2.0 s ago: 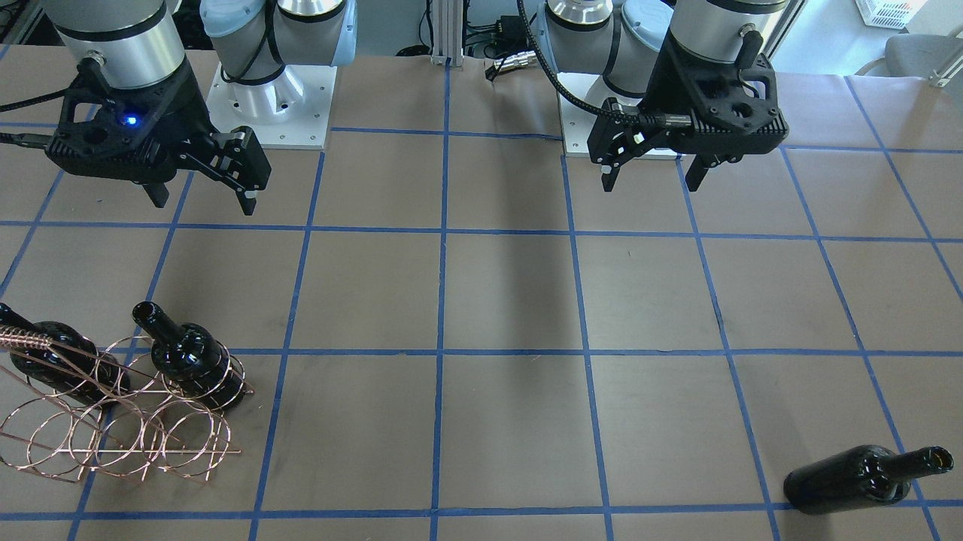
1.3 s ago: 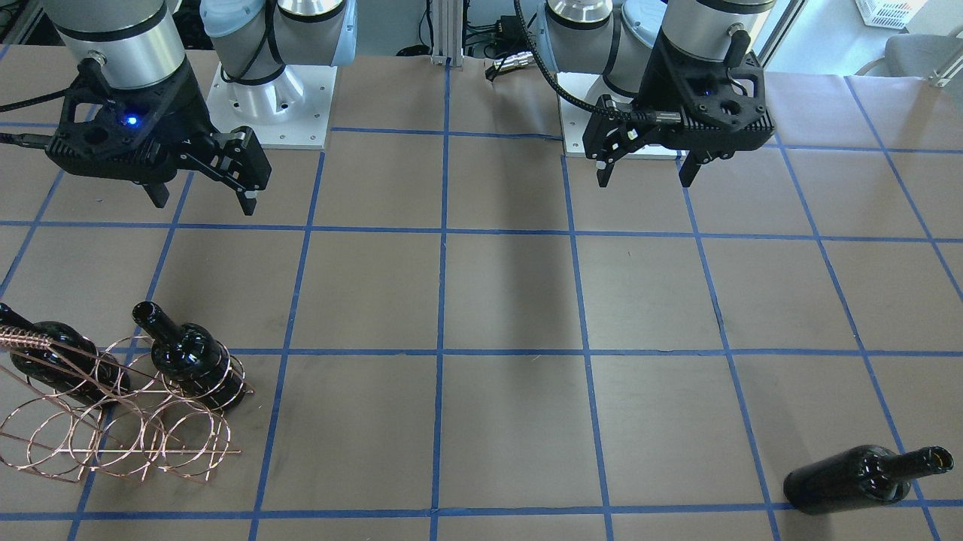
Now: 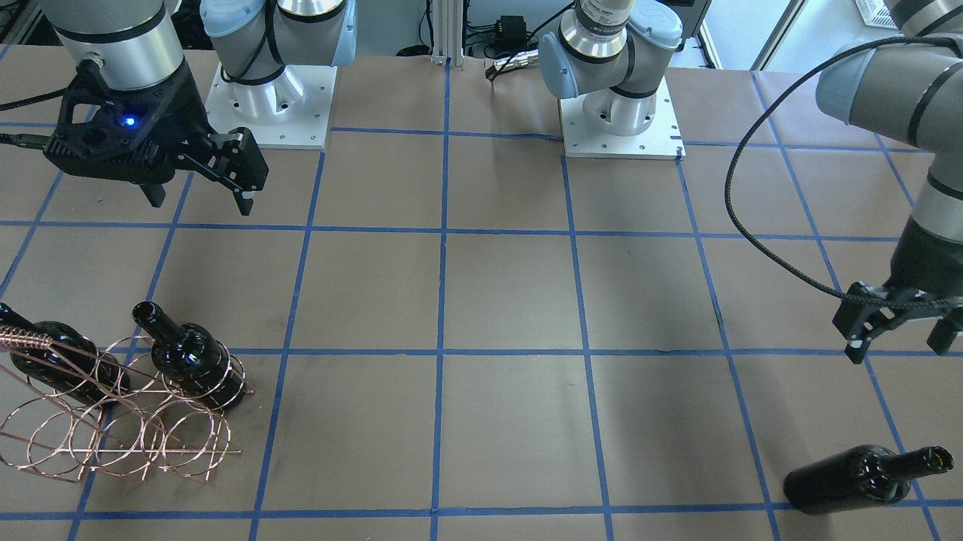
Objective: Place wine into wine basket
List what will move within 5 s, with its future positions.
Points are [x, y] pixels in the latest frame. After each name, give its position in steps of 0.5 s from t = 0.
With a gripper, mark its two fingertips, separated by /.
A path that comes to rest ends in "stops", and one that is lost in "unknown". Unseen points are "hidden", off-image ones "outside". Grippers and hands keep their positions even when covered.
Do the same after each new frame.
dark wine bottle: [858, 478] [858, 478] [858, 478] [858, 478] [857, 477] [857, 477] [845, 468] [757, 407] [659, 354] [548, 313] [493, 298]
robot's left gripper: [932, 344]/[852, 351] [957, 399]/[876, 404] [958, 432]/[881, 433] outside/[898, 450] [961, 462]/[894, 462] [939, 470]/[896, 468] [929, 466]/[902, 465] [862, 413]/[835, 411] [689, 334]/[662, 332] [548, 273]/[522, 270] [514, 267]/[490, 264]
robot's right gripper: [244, 201]/[162, 193] [245, 201]/[163, 193] [245, 201]/[162, 194] [243, 202]/[159, 195] [243, 199]/[159, 193] [242, 193]/[156, 187] [239, 193]/[154, 186] [241, 194]/[156, 187] [243, 194]/[158, 187] [252, 186]/[170, 180] [267, 181]/[188, 177]

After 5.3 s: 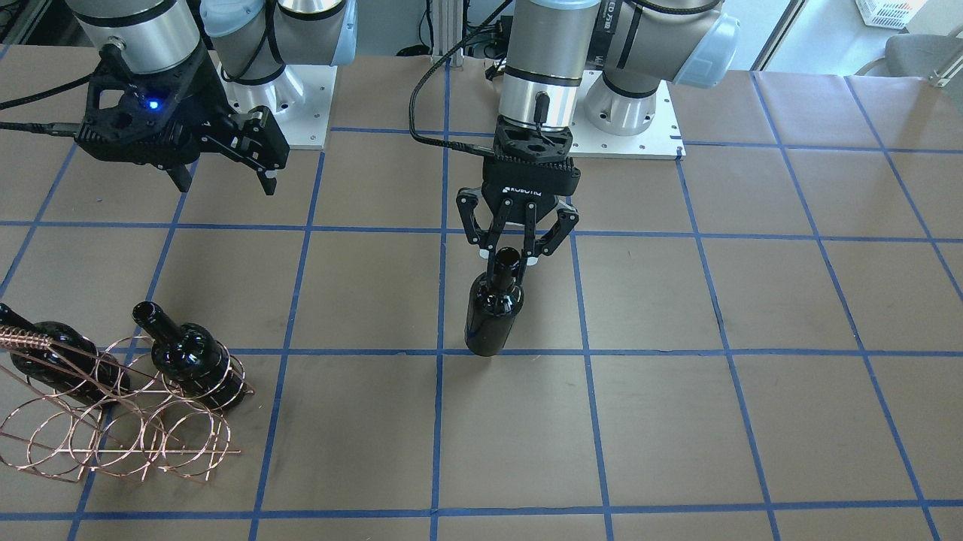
robot's left gripper: [521, 277]/[497, 273] [522, 281]/[499, 277] [518, 282]/[495, 279] [516, 282]/[493, 279] [512, 282]/[490, 280] [511, 283]/[488, 281] [513, 284]/[489, 281] [539, 276]/[478, 273] [543, 248]/[475, 245] [603, 218]/[529, 215] [689, 176]/[613, 171]
robot's right gripper: [267, 181]/[188, 177] [267, 181]/[187, 177] [266, 181]/[187, 177] [267, 181]/[188, 177] [268, 181]/[189, 177] [268, 181]/[189, 177] [268, 180]/[189, 177] [267, 180]/[188, 177] [260, 184]/[181, 178] [276, 188]/[196, 184] [360, 200]/[281, 199]

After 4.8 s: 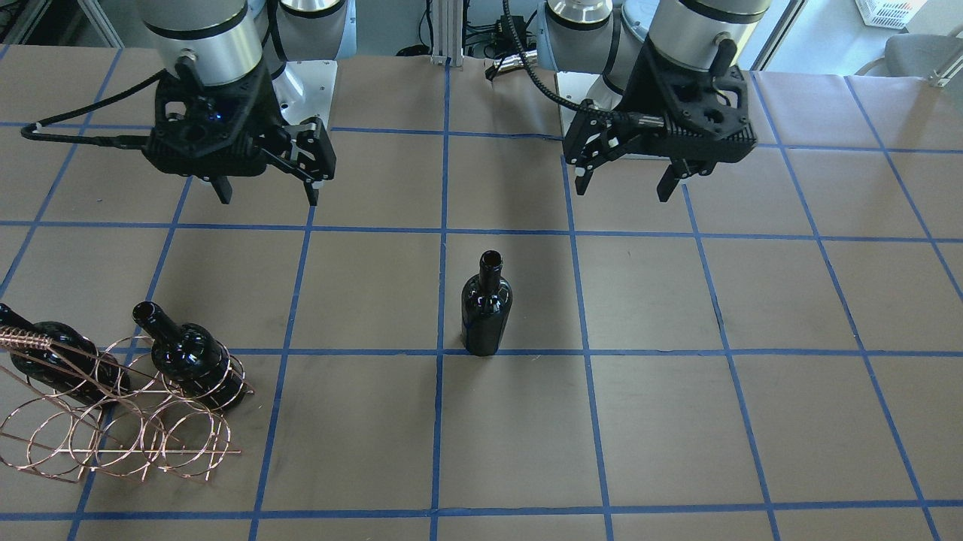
dark wine bottle: [486, 308] [486, 308] [486, 308] [486, 308] [486, 308] [486, 308] [486, 308] [480, 306] [473, 304] [466, 302] [395, 284]
robot's left gripper: [653, 197]/[578, 192] [710, 154]/[634, 150] [734, 139]/[657, 139] [742, 129]/[664, 130] [732, 147]/[658, 147] [709, 152]/[637, 148] [705, 151]/[634, 148] [699, 157]/[629, 154] [701, 182]/[630, 178] stops
robot's right gripper: [307, 192]/[227, 189] [416, 210]/[341, 210] [470, 221]/[400, 222] [509, 239]/[443, 240] [511, 248]/[450, 250] [504, 252]/[456, 253] [504, 253]/[459, 254] [503, 256]/[465, 257] [493, 255]/[471, 255] [483, 251]/[461, 253] [423, 229]/[399, 233]

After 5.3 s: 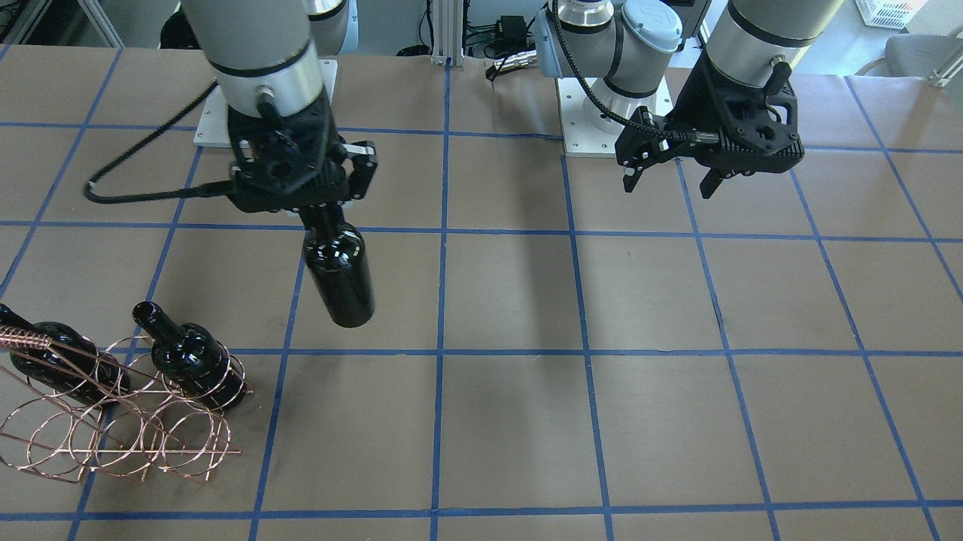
dark wine bottle: [339, 269] [230, 228] [134, 203] [107, 238] [88, 269] [83, 295] [83, 312] [86, 323] [89, 327] [92, 332] [96, 337]
robot's right gripper: [346, 210]/[319, 214] [222, 155]/[190, 158] [113, 134]/[78, 138] [66, 161]/[31, 168] [61, 204]/[26, 213] [57, 236]/[22, 246] [64, 258]/[30, 269] [62, 264]/[29, 276] [53, 270]/[20, 282] [64, 275]/[32, 287] [71, 280]/[41, 293]

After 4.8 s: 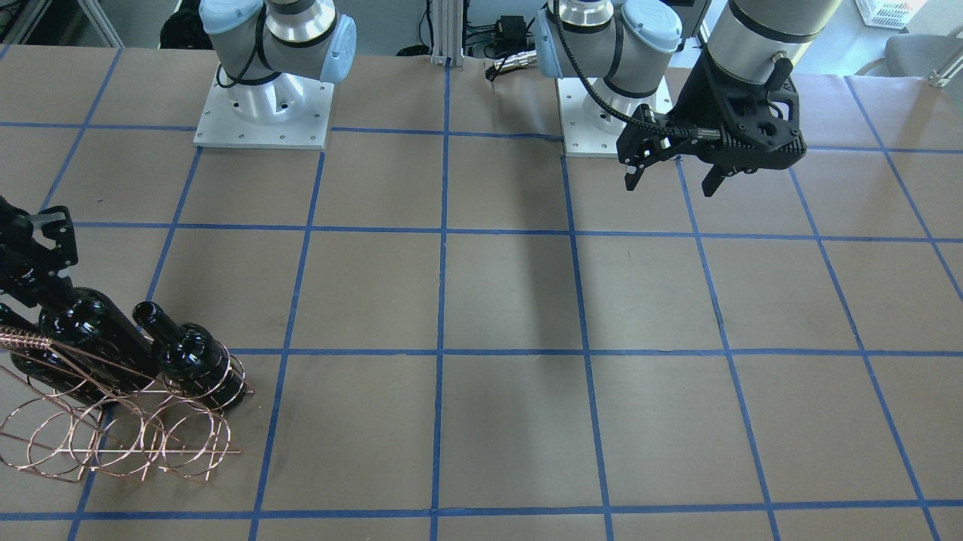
dark wine bottle: [93, 334] [98, 340] [102, 346] [108, 351] [113, 355] stops
robot's right gripper: [68, 277]/[37, 289] [74, 285]/[45, 298] [80, 294]/[52, 307] [91, 299]/[63, 312] [93, 307]/[66, 320] [98, 310]/[71, 323] [106, 294]/[39, 324] [76, 231]/outside [97, 157]/outside [201, 151]/[110, 149] [227, 159]/[139, 158]

